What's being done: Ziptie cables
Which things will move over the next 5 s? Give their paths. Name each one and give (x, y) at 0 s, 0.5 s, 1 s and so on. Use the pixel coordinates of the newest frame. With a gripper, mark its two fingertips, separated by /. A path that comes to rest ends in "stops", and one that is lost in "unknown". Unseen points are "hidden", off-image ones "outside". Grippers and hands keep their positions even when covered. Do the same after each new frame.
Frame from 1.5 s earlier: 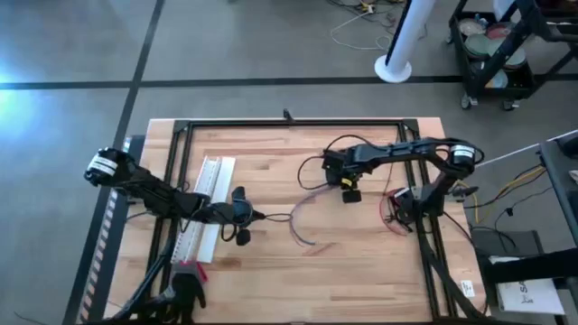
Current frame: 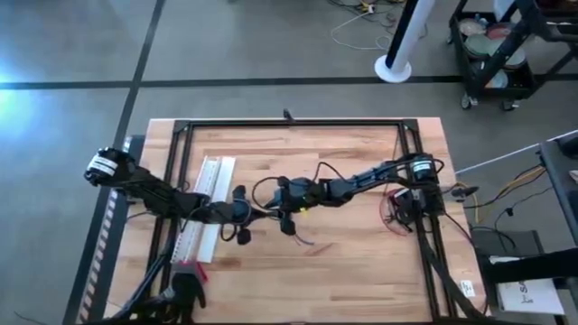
bundle of colored cables: (299, 213) (299, 213) (299, 213) (299, 213) (298, 213) (296, 213) (293, 214) (291, 214) stops
right gripper: (264, 207)/(268, 217) (260, 208)/(265, 217) (259, 209)/(263, 217) (259, 209)/(262, 216) (259, 210)/(261, 215) (259, 209)/(260, 212) (258, 208)/(259, 211) (257, 205)/(258, 208) (258, 200)/(258, 203) (259, 198)/(259, 201) (262, 195)/(262, 198)

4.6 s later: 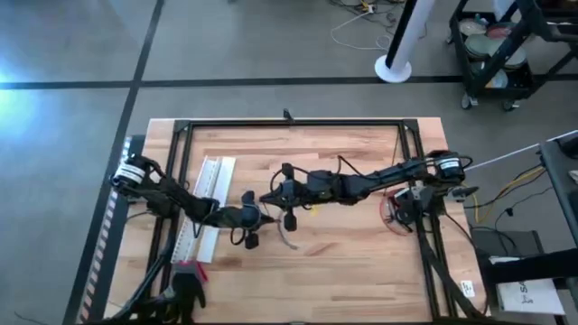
bundle of colored cables: (287, 217) (287, 216) (286, 216) (286, 216) (286, 216) (286, 216) (286, 216) (286, 215) (286, 212) (286, 208) (287, 204)
black zip tie: (270, 213) (271, 212) (274, 215) (275, 217) (280, 220) (282, 221) (283, 221) (283, 221) (283, 220) stops
right gripper: (259, 199)/(259, 201) (263, 194)/(263, 197) (268, 188)/(268, 190) (272, 204)/(274, 212) (280, 208)/(281, 220) (278, 215)/(278, 228) (276, 217)/(276, 227) (275, 216)/(275, 222) stops

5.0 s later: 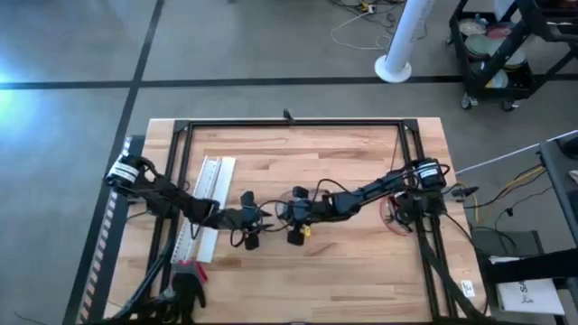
black zip tie: (285, 217) (285, 217) (286, 217) (286, 216) (286, 216) (291, 216) (296, 217) (302, 218) (310, 219) (309, 219) (305, 215)

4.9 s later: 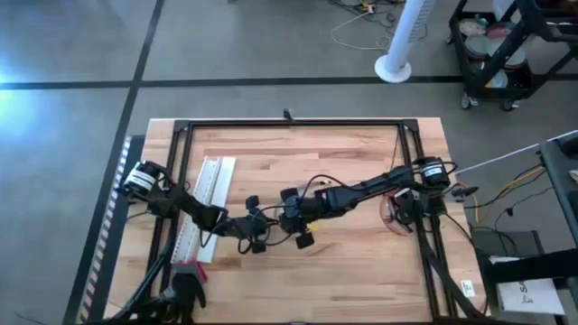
black zip tie: (306, 216) (302, 213) (296, 213) stops

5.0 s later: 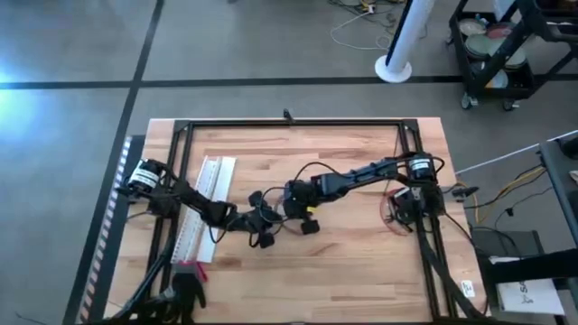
bundle of colored cables: (285, 202) (286, 202) (289, 201) (290, 197) (289, 196) (289, 196) (289, 198) (289, 203) (289, 208) (284, 216) (283, 218)
black zip tie: (294, 216) (302, 212) (309, 209) (313, 207) (313, 207) (313, 207) (312, 214) (307, 234) (303, 253) (295, 255) (303, 252)
black zip tie: (392, 166) (392, 166) (392, 166) (392, 166) (392, 166) (392, 166) (383, 169) (363, 176) (343, 183) (334, 197) (358, 218)
left gripper: (284, 218)/(285, 221) (275, 209)/(277, 217) (284, 203)/(286, 210) (306, 202)/(308, 207) (317, 204)/(319, 209) (317, 205)/(319, 210) (311, 210)/(313, 214) (298, 221)/(299, 224) (286, 231)/(286, 234) (271, 237)/(271, 239) (286, 221)/(284, 226)
right gripper: (287, 218)/(289, 219) (298, 211)/(299, 214) (322, 203)/(323, 205) (354, 192)/(357, 195) (376, 187)/(383, 188) (383, 188)/(389, 188) (381, 192)/(384, 193) (374, 200)/(377, 201) (367, 207)/(369, 209) (369, 218)/(372, 219) (390, 235)/(393, 235)

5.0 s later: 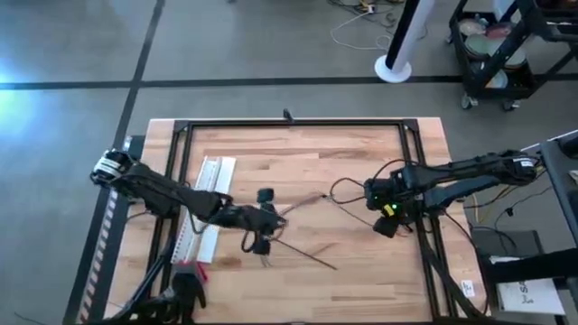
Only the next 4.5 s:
black zip tie: (358, 218) (356, 229) (353, 226) (350, 223) (350, 222) (344, 219) (329, 215) (307, 201) (302, 192) (302, 193)
left gripper: (286, 221)/(284, 226) (284, 201)/(284, 205) (283, 201)/(283, 204) (282, 201)/(282, 203) (282, 200)/(282, 203) (282, 200)/(282, 203) (282, 200)/(282, 203) (279, 190)/(280, 194) (303, 199)/(303, 204) (311, 203)/(310, 212)
right gripper: (390, 235)/(393, 235) (390, 245)/(393, 245) (383, 242)/(386, 242) (377, 240)/(379, 240) (375, 240)/(377, 240) (366, 238)/(368, 238) (347, 237)/(350, 237) (325, 227)/(328, 228) (320, 218)/(322, 220) (318, 218)/(320, 220)

